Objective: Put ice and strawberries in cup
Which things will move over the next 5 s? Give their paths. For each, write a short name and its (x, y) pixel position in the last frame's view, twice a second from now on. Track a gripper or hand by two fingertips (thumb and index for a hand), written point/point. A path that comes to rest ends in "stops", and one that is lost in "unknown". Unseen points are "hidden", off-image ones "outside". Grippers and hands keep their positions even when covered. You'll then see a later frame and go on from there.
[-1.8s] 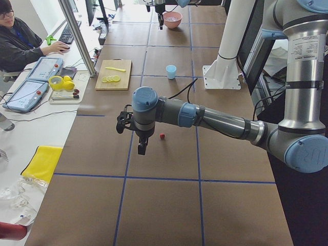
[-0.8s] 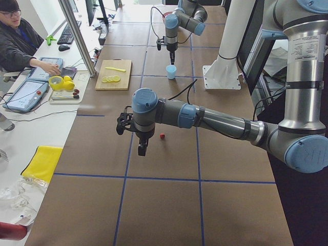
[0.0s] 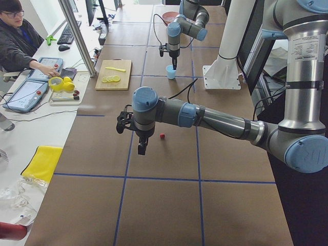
human hand: (54, 69)/(60, 74) (55, 67)/(60, 74) (56, 66)/(59, 74) (58, 67)/(61, 73) (59, 67)/(62, 71) (59, 67)/(62, 71) (58, 68)/(61, 72) outside outside outside (19, 44)/(22, 47)
robot's left gripper: (143, 152)/(147, 135) (143, 153)/(147, 135) (143, 152)/(147, 135) (143, 152)/(147, 135) (143, 152)/(147, 135) (145, 146)/(148, 130) (148, 136)/(149, 121) (152, 128)/(152, 115) (155, 131)/(155, 120) (155, 139)/(155, 126) (158, 138)/(158, 126)
robot's right gripper: (174, 70)/(174, 68) (173, 70)/(173, 68) (173, 71)/(173, 65) (172, 70)/(171, 62) (166, 62)/(167, 54) (161, 48)/(162, 41) (157, 32)/(156, 26) (154, 17)/(152, 11) (156, 7)/(154, 1) (157, 3)/outside (158, 3)/outside

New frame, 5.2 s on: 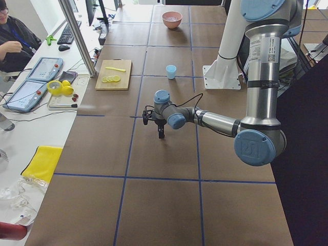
red strawberry: hidden (162, 136) (162, 136) (162, 136) (162, 136) (162, 135) (164, 118) (166, 94) (168, 73) (170, 70) (171, 67)
human hand: (19, 44)/(22, 47) (18, 51)/(23, 55) (20, 56)/(25, 59) (23, 61)/(27, 63) outside outside outside outside outside outside outside
robot's left gripper: (160, 138)/(160, 126) (165, 143)/(164, 131) (164, 141)/(163, 130) (163, 141)/(163, 130) (163, 141)/(163, 131) (163, 138)/(163, 134) (162, 125)/(161, 121) (161, 90)/(160, 87) (169, 73)/(168, 71) (171, 68)/(170, 66) (172, 68)/(171, 65)

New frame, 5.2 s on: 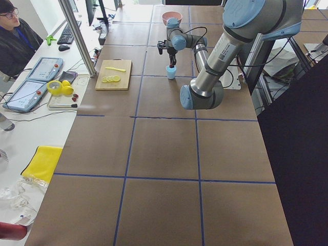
robot's left gripper: (172, 68)/(171, 65) (172, 68)/(171, 64) (173, 69)/(171, 61) (166, 75)/(164, 66) (150, 88)/(151, 79) (134, 109)/(138, 98) (126, 150)/(132, 135) (133, 178)/(138, 159) (135, 179)/(140, 160) (137, 181)/(141, 162) (138, 181)/(141, 162)

